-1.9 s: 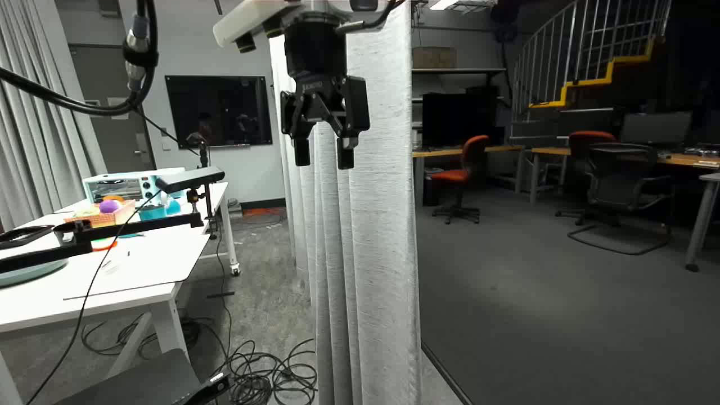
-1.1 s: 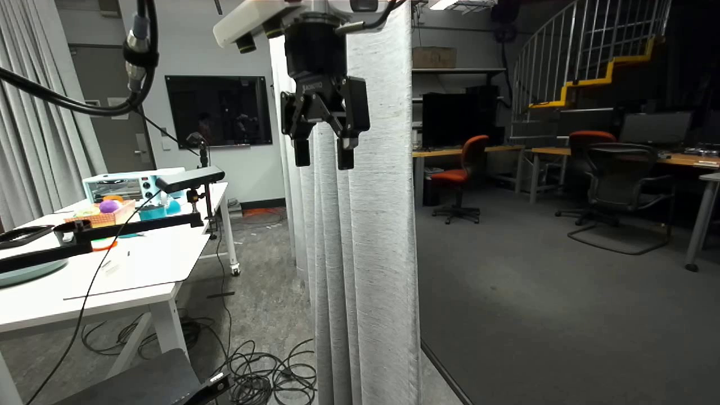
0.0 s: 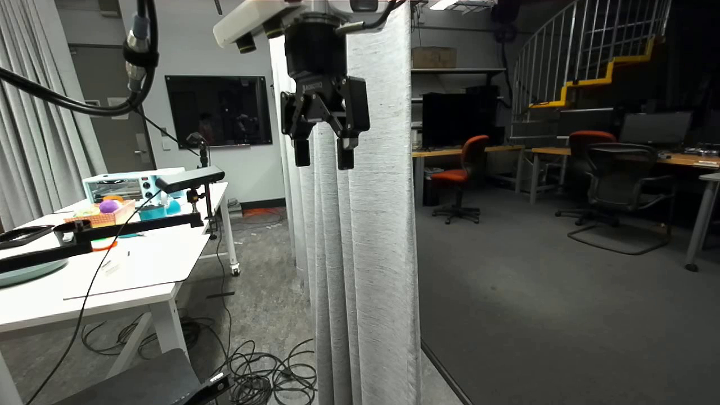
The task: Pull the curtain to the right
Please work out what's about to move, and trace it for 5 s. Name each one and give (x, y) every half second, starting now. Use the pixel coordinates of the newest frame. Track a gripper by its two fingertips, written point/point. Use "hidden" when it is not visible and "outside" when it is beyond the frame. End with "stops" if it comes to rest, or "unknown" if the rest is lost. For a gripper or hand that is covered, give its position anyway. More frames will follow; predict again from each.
light gray fabric curtain: (356, 194) (356, 194) (356, 194) (356, 194) (356, 194) (356, 194) (356, 194) (356, 194) (357, 195) (371, 195) (391, 196)
black two-finger gripper: (303, 164)/(345, 168) (303, 164)/(345, 168) (310, 164)/(353, 166) (335, 156)/(379, 154) (355, 138)/(400, 131) (371, 123)/(417, 112) (383, 119)/(424, 108) (390, 123)/(417, 116) (396, 127)/(409, 124) (427, 111)/(436, 108) (467, 87)/(475, 84)

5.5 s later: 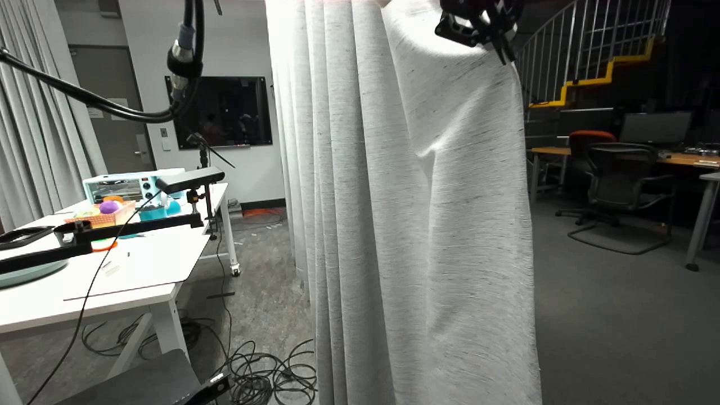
light gray fabric curtain: (409, 197) (489, 194) (504, 196) stops

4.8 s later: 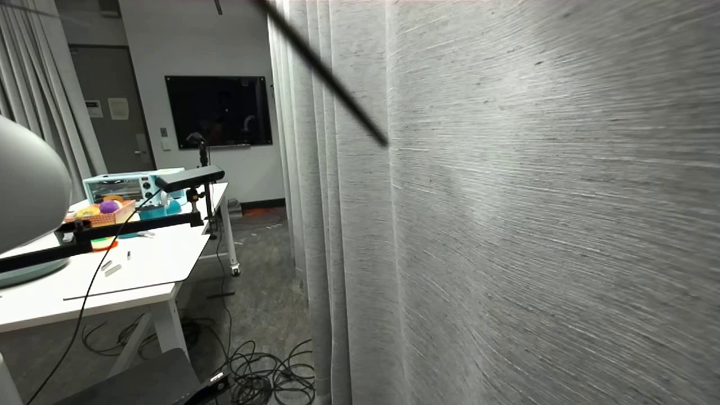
black two-finger gripper: outside outside outside outside outside outside outside outside (560, 6)/(647, 0) (414, 93)/(482, 53) (347, 142)/(393, 120)

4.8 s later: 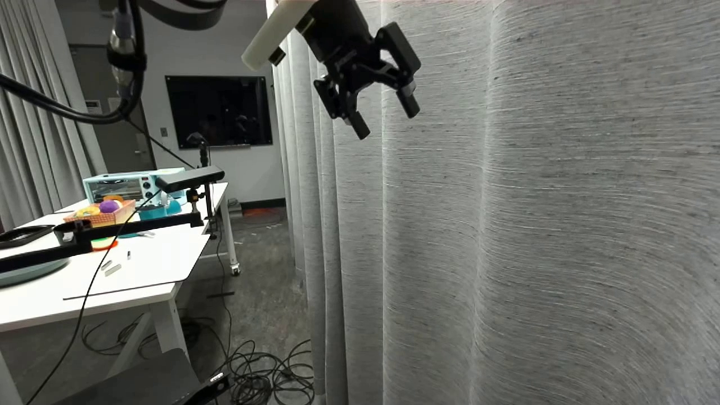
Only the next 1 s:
black two-finger gripper: (364, 136)/(413, 115) (321, 150)/(364, 125) (292, 138)/(334, 102)

